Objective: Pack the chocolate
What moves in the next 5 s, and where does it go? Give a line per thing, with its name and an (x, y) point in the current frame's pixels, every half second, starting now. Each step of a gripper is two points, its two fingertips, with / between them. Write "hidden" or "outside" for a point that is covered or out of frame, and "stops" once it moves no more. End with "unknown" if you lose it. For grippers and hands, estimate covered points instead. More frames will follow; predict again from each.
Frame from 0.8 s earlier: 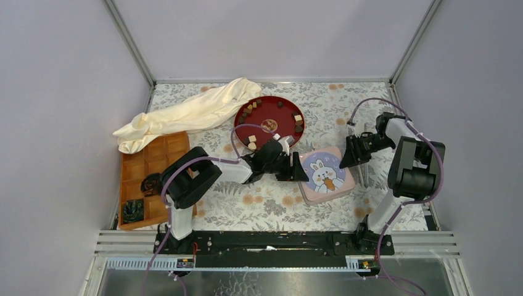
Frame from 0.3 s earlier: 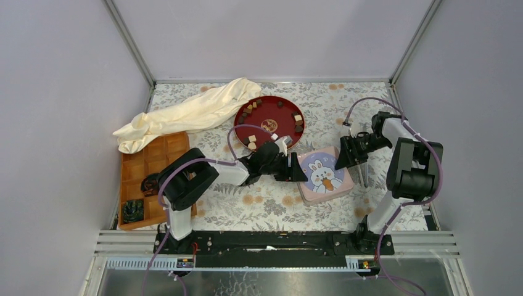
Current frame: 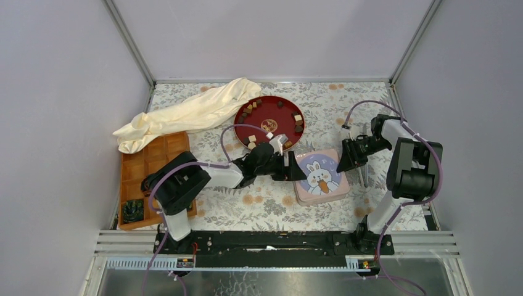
robot's left gripper: (294, 176)/(306, 175) (282, 173)/(293, 173) (299, 165)/(307, 166) (317, 175)/(325, 176) (314, 171)/(322, 172) (314, 170)/(321, 171) (313, 170)/(320, 171) (309, 169)/(316, 170) (306, 168)/(315, 169) (279, 153)/(286, 154) (243, 155)/(259, 160)
robot's right gripper: (337, 171)/(341, 171) (337, 171)/(339, 171) (337, 171)/(339, 171) (336, 171)/(339, 171) (337, 152)/(349, 143) (330, 157)/(330, 156) (324, 154)/(325, 153) (330, 150)/(330, 150) (329, 154)/(330, 153) (307, 160)/(308, 159) (301, 166)/(305, 160)

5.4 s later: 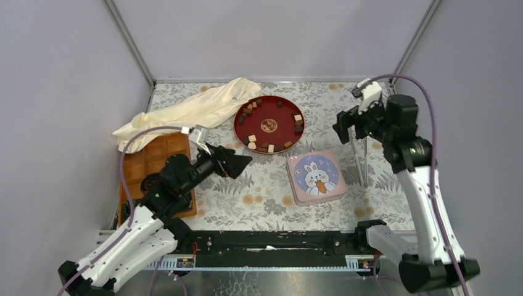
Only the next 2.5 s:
robot's left gripper: (236, 151)/(252, 157) (210, 125)/(230, 132) (206, 130)/(226, 138) (206, 133)/(226, 142) (207, 130)/(227, 139) (204, 129)/(225, 137)
robot's right gripper: (334, 125)/(356, 112) (351, 106)/(379, 99) stops

